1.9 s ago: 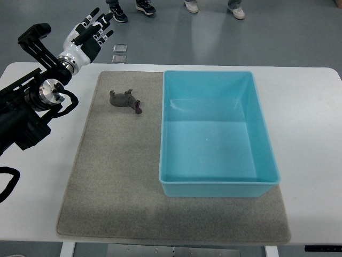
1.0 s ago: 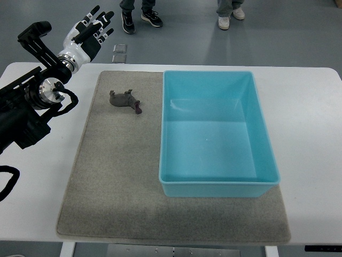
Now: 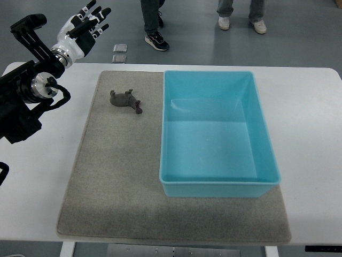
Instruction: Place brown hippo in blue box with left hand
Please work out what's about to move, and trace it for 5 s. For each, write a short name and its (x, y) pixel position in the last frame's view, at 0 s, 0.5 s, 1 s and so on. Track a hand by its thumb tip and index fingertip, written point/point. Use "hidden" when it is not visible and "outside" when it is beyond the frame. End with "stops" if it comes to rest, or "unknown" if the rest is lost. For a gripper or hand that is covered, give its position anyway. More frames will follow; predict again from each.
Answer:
left robot hand: (110, 10)/(95, 1) (130, 31)/(118, 11) (137, 63)/(132, 32) (136, 91)/(143, 56) (128, 108)/(144, 74) (122, 113)/(143, 80) (119, 116)/(142, 85) (118, 118)/(140, 89) (122, 115)/(138, 98) (123, 112)/(135, 106) (126, 102)/(137, 97)

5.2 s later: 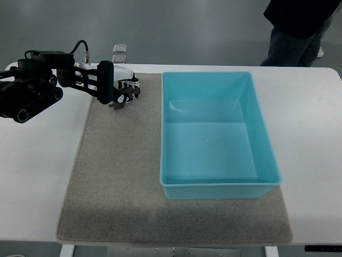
brown toy hippo: (125, 97) (128, 96) (133, 86) (153, 75) (172, 82) (190, 95) (206, 114) (209, 143) (213, 145) stops
left robot hand: (127, 98)/(138, 93) (130, 97)/(140, 92) (136, 87)/(146, 82) (153, 75)/(166, 70) (171, 83)/(185, 78) (190, 96)/(203, 92) (206, 111)/(221, 105) (206, 117)/(223, 104) (192, 95)/(208, 79) (160, 74)/(174, 28) (145, 45)/(142, 0)

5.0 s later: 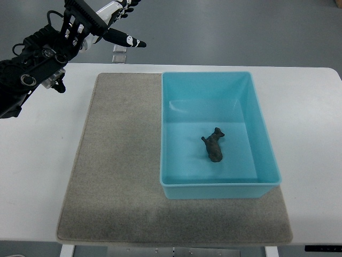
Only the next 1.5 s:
left robot hand: (145, 46)/(143, 0) (130, 26)/(113, 0) (109, 12)/(89, 0) (107, 9)/(95, 3)

